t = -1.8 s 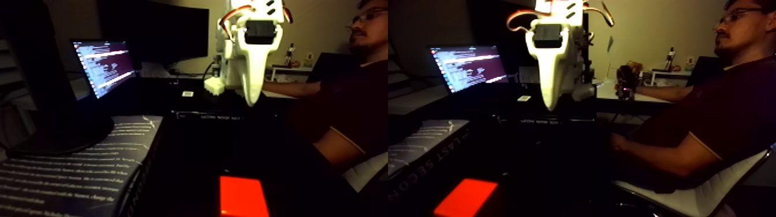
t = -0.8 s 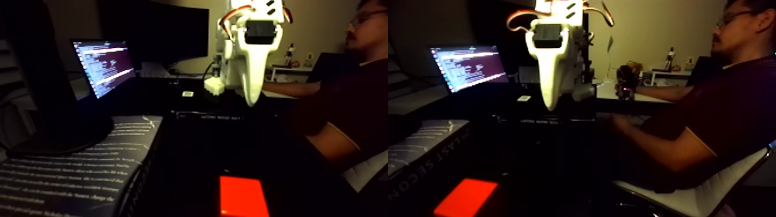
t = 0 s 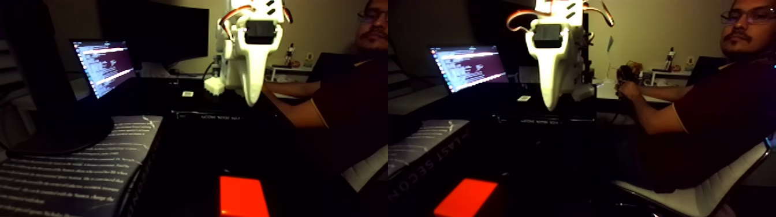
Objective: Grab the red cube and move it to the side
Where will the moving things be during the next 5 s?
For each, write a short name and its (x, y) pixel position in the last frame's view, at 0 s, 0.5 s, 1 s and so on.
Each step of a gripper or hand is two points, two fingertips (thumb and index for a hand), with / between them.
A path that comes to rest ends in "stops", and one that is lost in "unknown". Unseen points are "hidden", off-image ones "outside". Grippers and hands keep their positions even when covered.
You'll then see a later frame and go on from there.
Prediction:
white gripper: (251, 102)/(251, 107) (250, 99)/(252, 103) (250, 95)/(254, 97) (250, 87)/(256, 88) (243, 100)/(255, 101) (230, 126)/(251, 129) (225, 144)/(270, 158) (225, 149)/(296, 169) (221, 156)/(294, 170) (214, 160)/(292, 175) (208, 163)/(285, 180)
hand on the left: (623, 81)/(617, 82) (625, 77)/(618, 78) (625, 71)/(619, 72) (624, 61)/(618, 62) (623, 56)/(617, 58) stops

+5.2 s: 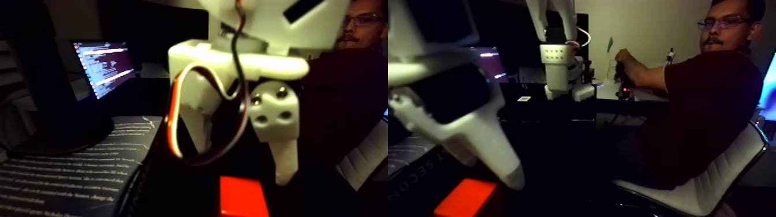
red cube: (244, 200) (244, 200) (244, 200) (245, 201) (244, 201) (243, 193) (232, 145) (160, 62) (127, 58) (122, 87) (120, 103)
white gripper: (206, 166)/(281, 184) (213, 173)/(293, 194) (215, 183)/(303, 203) (215, 196)/(312, 212) (215, 203)/(307, 216) (216, 191)/(275, 207) (212, 131)/(260, 151) (164, 55)/(172, 65) (135, 53)/(128, 61) (128, 82)/(119, 92) (126, 98)/(114, 109)

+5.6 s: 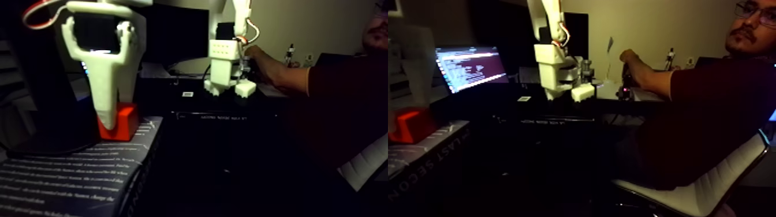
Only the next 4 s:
white gripper: (125, 118)/(109, 130) outside outside outside (240, 93)/(239, 98) (245, 100)/(244, 106) stops
hand on the left: (628, 53)/(622, 56) (628, 56)/(622, 58) (627, 58)/(621, 60) (626, 65)/(620, 67) (625, 78)/(618, 81) (624, 83)/(617, 85) (597, 88)/(590, 86) (581, 93)/(572, 96) (581, 93)/(572, 96)
hand on the right: (633, 70)/(626, 74) (634, 68)/(627, 72) (635, 67)/(628, 69) (635, 70)/(628, 73) (634, 81)/(627, 85) (634, 86)/(627, 89) (634, 87)/(626, 91) outside outside

